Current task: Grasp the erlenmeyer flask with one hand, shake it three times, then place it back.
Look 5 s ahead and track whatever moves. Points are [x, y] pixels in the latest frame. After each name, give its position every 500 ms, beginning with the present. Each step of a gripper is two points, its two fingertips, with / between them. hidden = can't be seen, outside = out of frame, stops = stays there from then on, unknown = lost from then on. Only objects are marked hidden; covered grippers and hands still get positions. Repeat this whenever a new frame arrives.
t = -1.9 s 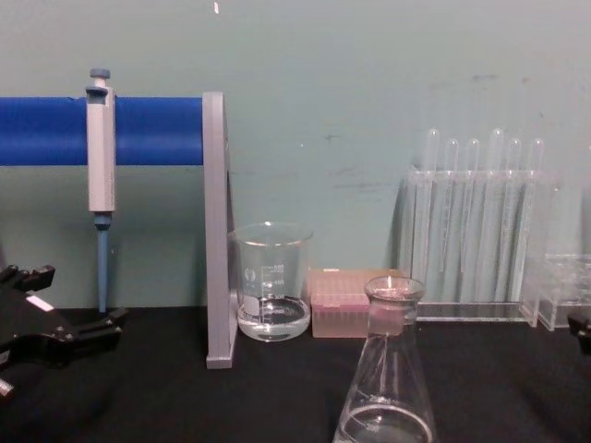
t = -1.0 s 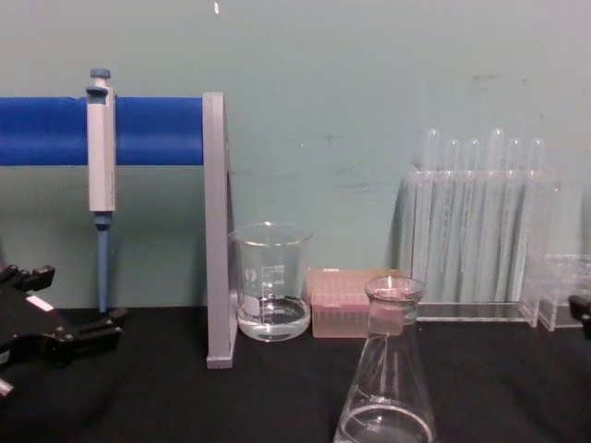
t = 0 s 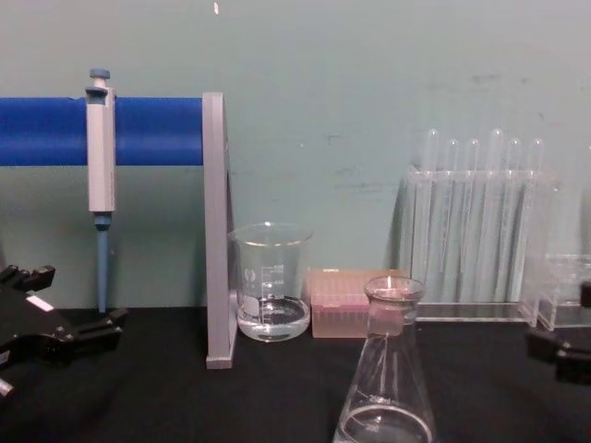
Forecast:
robot's right gripper: [528, 343]/[581, 297] [477, 363]/[525, 313] [437, 366]/[482, 318] [405, 356]/[448, 312] [382, 344]/[423, 304] [364, 339]/[402, 299] [358, 336]/[398, 297] [358, 337]/[398, 297] [358, 337]/[398, 297] [359, 336]/[397, 298] [365, 327]/[388, 305]

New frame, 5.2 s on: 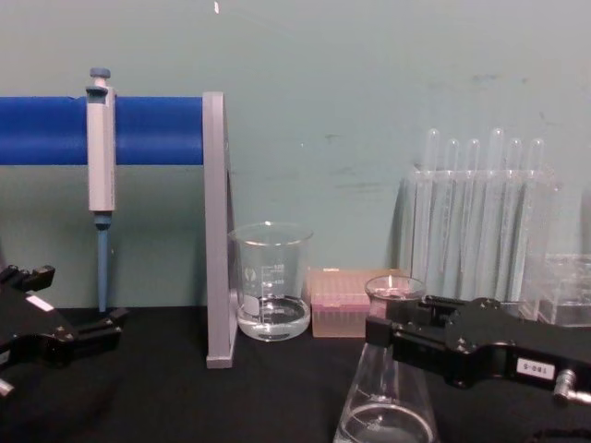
glass Erlenmeyer flask: [388, 385] [392, 367] [402, 336] [426, 269] [430, 259] [386, 267] [363, 271] [472, 236] [550, 233] [464, 248] [377, 267]
robot's right gripper: [369, 325]/[386, 307] [368, 324]/[386, 307] [383, 273]/[404, 261] [414, 204]/[442, 194] [419, 195]/[448, 185] [354, 207]/[381, 194] [331, 208]/[357, 193] [471, 172]/[503, 164] [561, 172]/outside [471, 184]/[501, 175] [349, 202]/[374, 190]

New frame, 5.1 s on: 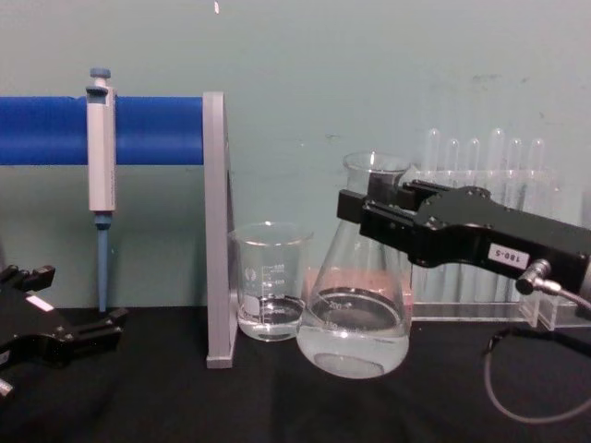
glass Erlenmeyer flask: [359, 271] [407, 260] [516, 253] [481, 267] [406, 286] [368, 298] [366, 306] [372, 321] [378, 342] [382, 363] [382, 371]
robot's right gripper: [344, 204]/[370, 190] [382, 197]/[409, 186] [510, 191]/[541, 183] [523, 197]/[554, 190] [395, 219]/[421, 210] [352, 228]/[377, 217] [350, 235]/[374, 224] [356, 252]/[379, 239] [362, 274]/[384, 260] [363, 295]/[384, 280] [361, 308]/[381, 293]

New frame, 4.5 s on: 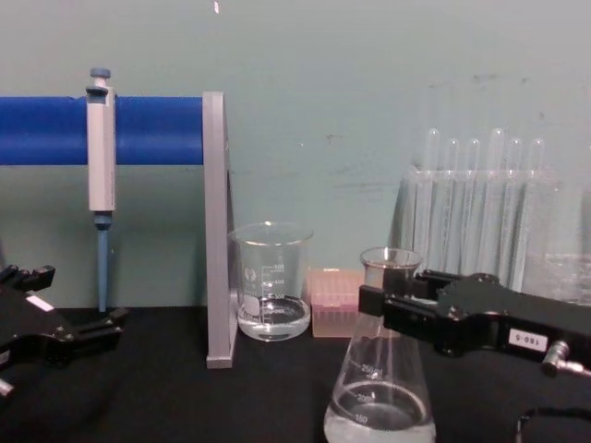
glass Erlenmeyer flask: [382, 363] [382, 371] [380, 379] [379, 382] stops
robot's right gripper: [363, 295]/[384, 280] [361, 308]/[381, 293] [359, 314]/[379, 298] [358, 320]/[377, 305] [358, 321]/[378, 306] [358, 322]/[378, 307] [355, 325]/[380, 306] [347, 333]/[390, 300] [347, 332]/[390, 299] [349, 341]/[391, 307] [377, 360]/[417, 320]

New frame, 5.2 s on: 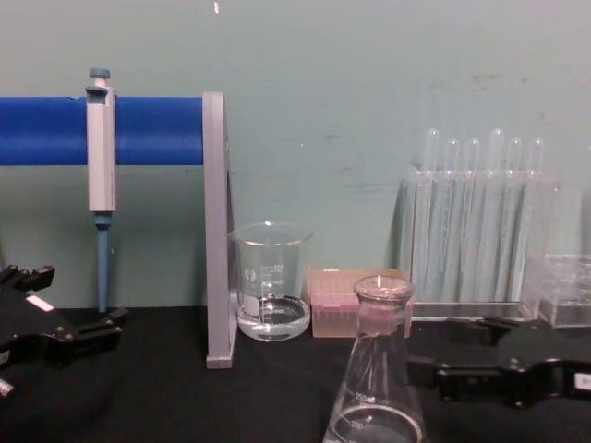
robot's right gripper: [403, 368]/[441, 329] [474, 315]/[522, 291] [466, 264]/[527, 247] [473, 288]/[538, 275] [476, 317]/[541, 306] stops

